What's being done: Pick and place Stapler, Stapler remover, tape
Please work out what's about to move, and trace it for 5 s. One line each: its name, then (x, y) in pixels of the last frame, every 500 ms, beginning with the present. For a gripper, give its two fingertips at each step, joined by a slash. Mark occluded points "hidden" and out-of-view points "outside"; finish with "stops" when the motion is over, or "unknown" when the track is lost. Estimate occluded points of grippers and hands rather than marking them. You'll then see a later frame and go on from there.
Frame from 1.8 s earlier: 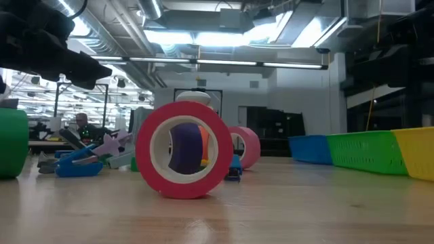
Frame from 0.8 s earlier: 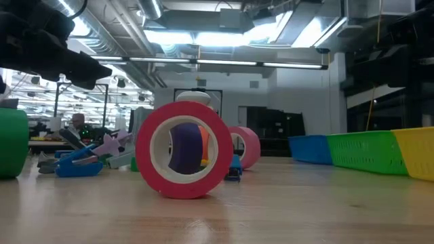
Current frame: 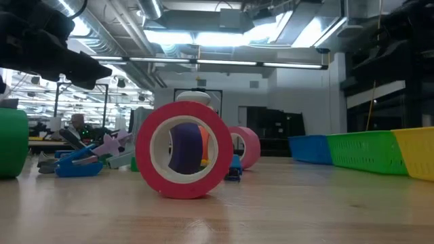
pink tape roll: (241, 148) (241, 148) (241, 148) (241, 148) (241, 148) (241, 148) (241, 146) (245, 138) (249, 129) (269, 109) (329, 85)
robot's right gripper: (354, 66)/(351, 66) (330, 44)/(328, 45) (312, 56)/(309, 57) (271, 60)/(269, 61) (253, 86)/(253, 87) (263, 105)/(265, 107) (233, 111)/(245, 119) (234, 135)/(246, 138) (236, 128)/(241, 130) (271, 96)/(274, 97) (331, 71)/(331, 71)

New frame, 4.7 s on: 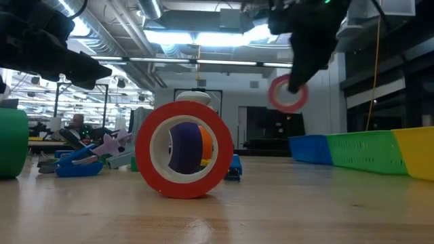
pink tape roll: (288, 94) (357, 80) (374, 98) (368, 125) (367, 139) (366, 142) hidden hidden hidden hidden hidden
robot's right gripper: (293, 82)/(294, 84) (362, 70)/(360, 69) (380, 90)/(372, 87) (375, 122)/(367, 120) (370, 130)/(362, 128) (370, 135)/(362, 132) (371, 135)/(361, 132) (357, 107)/(349, 106) (337, 79)/(336, 84) (304, 67)/(302, 76) (259, 74)/(243, 74)

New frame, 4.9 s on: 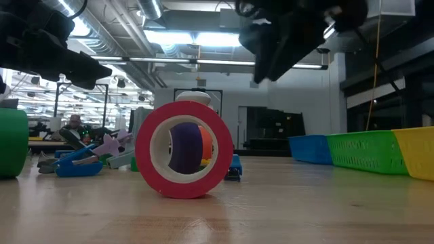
orange tape roll: (196, 146) (196, 146) (196, 146) hidden hidden hidden (192, 146) (192, 146) (190, 146) (200, 139) (232, 113)
robot's right gripper: (269, 71)/(255, 73) (222, 84)/(204, 78) (212, 111)/(192, 102) (209, 131)/(190, 122) (197, 97)/(187, 93) (185, 94)/(194, 96) (179, 105)/(198, 111) (183, 113)/(204, 118) (182, 130)/(201, 132) (186, 131)/(193, 132) (228, 88)/(230, 90)

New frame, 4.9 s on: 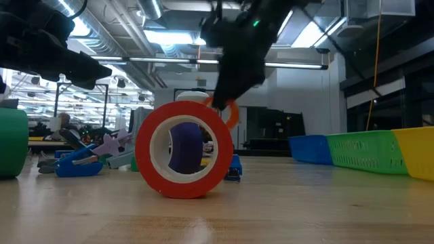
orange tape roll: (220, 114) (276, 111) (332, 108) (376, 109) (377, 123) (377, 138) hidden hidden hidden hidden hidden
robot's right gripper: (217, 97)/(221, 99) (288, 78)/(285, 81) (352, 75)/(344, 79) (381, 100)/(372, 102) (375, 116)/(367, 117) (380, 130)/(371, 130) (374, 129)/(365, 128) (364, 116)/(353, 115) (334, 80)/(325, 84) (296, 57)/(286, 66) (244, 45)/(237, 65)

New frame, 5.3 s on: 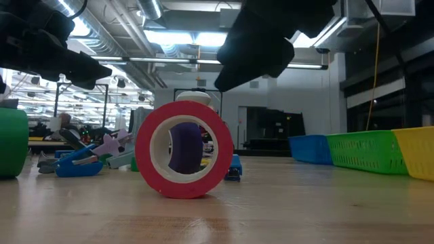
red tape roll: (184, 150) (184, 150) (183, 150) (183, 149) (182, 149) (184, 110) (185, 75) (177, 50) (213, 48) (281, 58) (355, 74)
robot's right gripper: (222, 45)/(219, 72) (214, 44)/(215, 71) (199, 66)/(203, 88) (189, 106)/(196, 117) (184, 115)/(189, 121) (184, 80)/(185, 94) (205, 45)/(201, 53) (179, 38)/(180, 48) (214, 33)/(210, 43) (287, 39)/(278, 45) (357, 55)/(346, 61)

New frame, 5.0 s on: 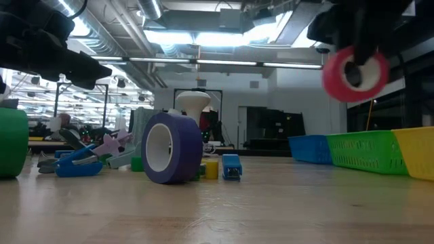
red tape roll: (355, 74) (388, 65) (385, 101) (376, 131) (371, 139) (372, 140) hidden hidden hidden hidden hidden
robot's right gripper: (357, 55)/(346, 61) (390, 49)/(380, 54) (382, 91)/(374, 92) (378, 124)/(370, 123) (371, 128)/(363, 126) (372, 128)/(363, 126) (369, 117)/(357, 114) (354, 93)/(348, 94) (328, 81)/(323, 85) (291, 79)/(288, 87) (228, 53)/(237, 72)

